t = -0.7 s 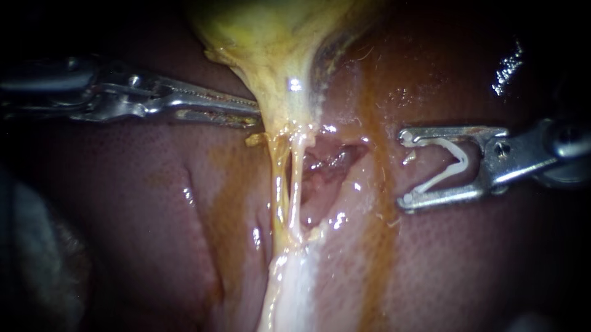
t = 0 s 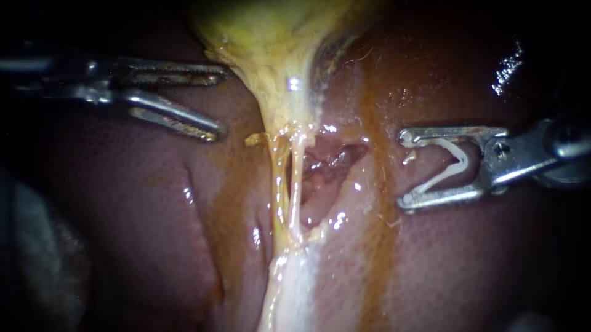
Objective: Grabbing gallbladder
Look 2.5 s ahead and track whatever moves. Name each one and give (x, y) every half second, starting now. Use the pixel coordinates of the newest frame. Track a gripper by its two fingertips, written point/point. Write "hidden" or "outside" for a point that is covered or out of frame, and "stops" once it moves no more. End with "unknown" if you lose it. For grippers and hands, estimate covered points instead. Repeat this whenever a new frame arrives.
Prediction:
yellow-green gallbladder: (288, 48) (288, 48) (290, 48) (290, 48) (284, 44) (279, 39)
left gripper: (228, 74)/(223, 135) (238, 89)/(230, 163) (274, 128)/(276, 181) (278, 140)/(276, 152) (255, 120)/(252, 133) (232, 100)/(229, 114)

